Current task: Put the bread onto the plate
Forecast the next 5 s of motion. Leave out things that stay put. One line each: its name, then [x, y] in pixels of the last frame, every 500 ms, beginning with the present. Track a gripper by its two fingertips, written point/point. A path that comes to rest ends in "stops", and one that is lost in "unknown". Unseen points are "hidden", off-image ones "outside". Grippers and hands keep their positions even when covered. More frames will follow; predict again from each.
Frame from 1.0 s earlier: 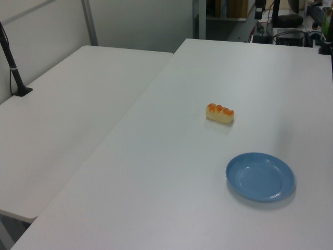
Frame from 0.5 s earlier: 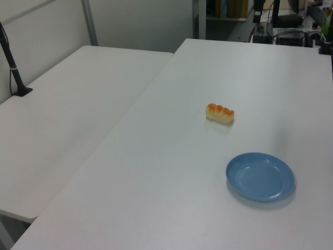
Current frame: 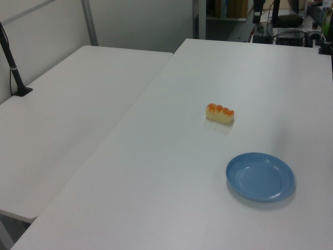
bread roll: [220, 114] [220, 114] [220, 114] [220, 114] [220, 114] [220, 114] [220, 114] [220, 114] [221, 101] [234, 84] [248, 88]
gripper: [258, 16]/[256, 24] [258, 22]/[256, 30] [255, 31]/[253, 39] [251, 44]/[249, 53] [239, 71]/[235, 81] [230, 86]/[224, 97] [229, 100]/[223, 112] [225, 111]/[222, 118] [223, 106]/[222, 109] [238, 79]/[237, 82] [253, 82]/[253, 86]

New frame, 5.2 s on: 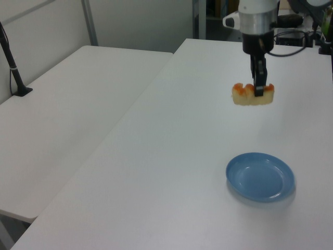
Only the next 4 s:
bread roll: [253, 95] [261, 134] [262, 150] [258, 160] [256, 168] [257, 171] stops
gripper: [258, 93]/[260, 98] [266, 131]/[267, 136] [268, 150]/[269, 155] [261, 159]/[261, 164] [261, 166]/[261, 173] [260, 156]/[259, 175] [252, 121]/[246, 139] [246, 54]/[235, 66] [250, 33]/[243, 44]

